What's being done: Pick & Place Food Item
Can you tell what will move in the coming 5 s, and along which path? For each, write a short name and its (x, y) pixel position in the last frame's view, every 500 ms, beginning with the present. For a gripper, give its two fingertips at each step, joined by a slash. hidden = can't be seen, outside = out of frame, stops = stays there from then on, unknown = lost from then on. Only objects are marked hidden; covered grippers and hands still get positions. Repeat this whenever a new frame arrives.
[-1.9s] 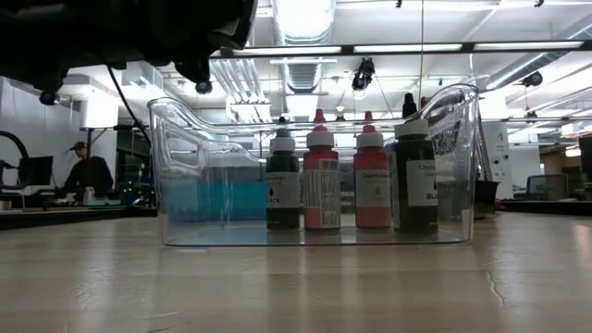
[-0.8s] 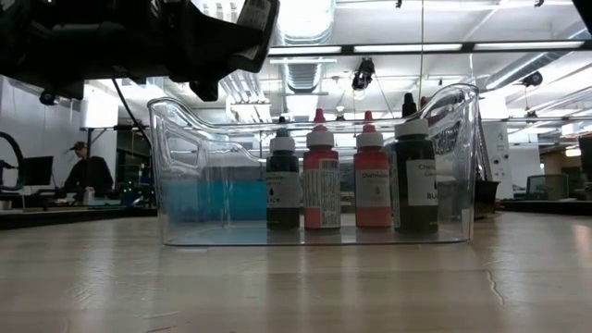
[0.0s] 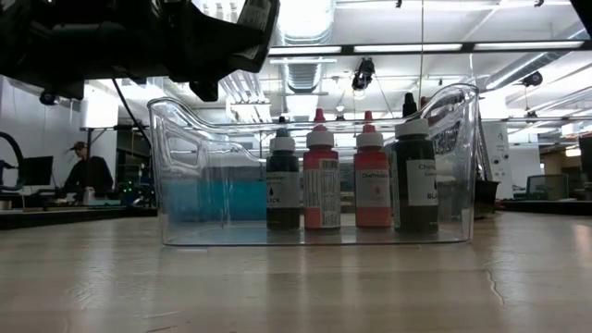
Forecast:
large dark food coloring bottle with barcode label: (258, 17) (260, 19) (261, 19) (261, 19) (261, 19) (263, 20) (274, 37) (293, 77) (312, 117) (328, 153) (328, 163)
robot's left gripper: (264, 46)/(261, 38) (264, 49)/(261, 40) (264, 50)/(262, 42) (264, 50)/(262, 42) (264, 50)/(262, 41) (265, 60)/(258, 45) (250, 66)/(228, 39) (223, 62)/(194, 35) (225, 63)/(198, 37) stops
robot's right gripper: outside outside/(268, 4) outside/(272, 4) outside/(272, 3) outside/(273, 3) outside/(278, 4) outside/(287, 5) (324, 25)/(318, 36) (338, 79)/(331, 87) (336, 117)/(329, 122) (338, 123)/(330, 128)

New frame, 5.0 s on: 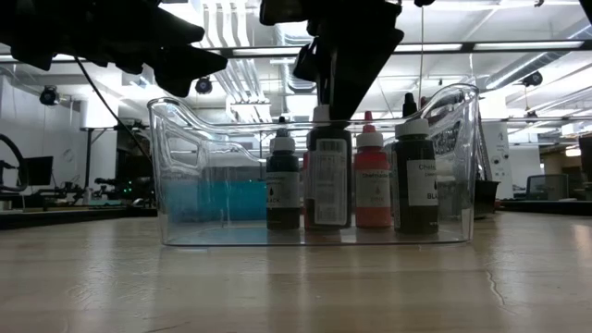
robot's right gripper: (338, 123)/(330, 128) (332, 124)/(325, 130) (335, 135)/(327, 139) (334, 133)/(327, 139) (336, 133)/(327, 139) (338, 131)/(326, 141) (339, 131)/(326, 141) (343, 128)/(326, 141) (343, 119)/(326, 132) (329, 65)/(316, 85) outside

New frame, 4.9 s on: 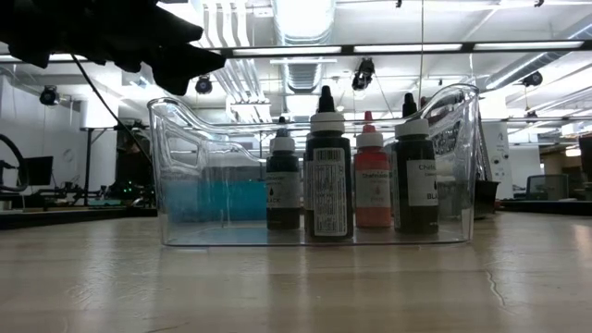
robot's left gripper: (224, 61)/(199, 35) (216, 59)/(189, 28) (192, 30)/outside outside outside outside outside outside (93, 7)/outside (146, 45)/(105, 20) (164, 55)/(134, 35)
robot's right gripper: outside outside outside outside outside outside outside outside outside outside/(550, 15) (541, 30)/(495, 48)

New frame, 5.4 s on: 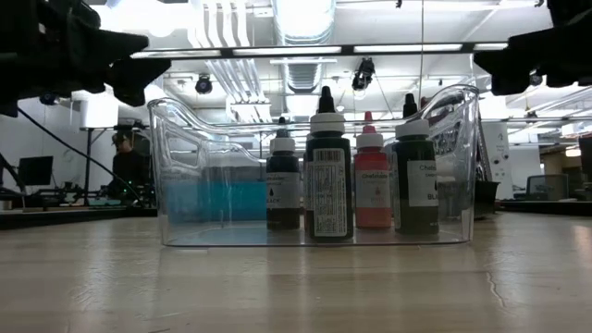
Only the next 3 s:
robot's left gripper: (170, 62)/(146, 43) (180, 57)/(163, 40) (156, 70)/(134, 52) (154, 88)/(133, 72) stops
robot's right gripper: (509, 44)/(476, 58) (483, 57)/(461, 69) (488, 58)/(463, 72) (491, 62)/(465, 74) (491, 73)/(466, 84) stops

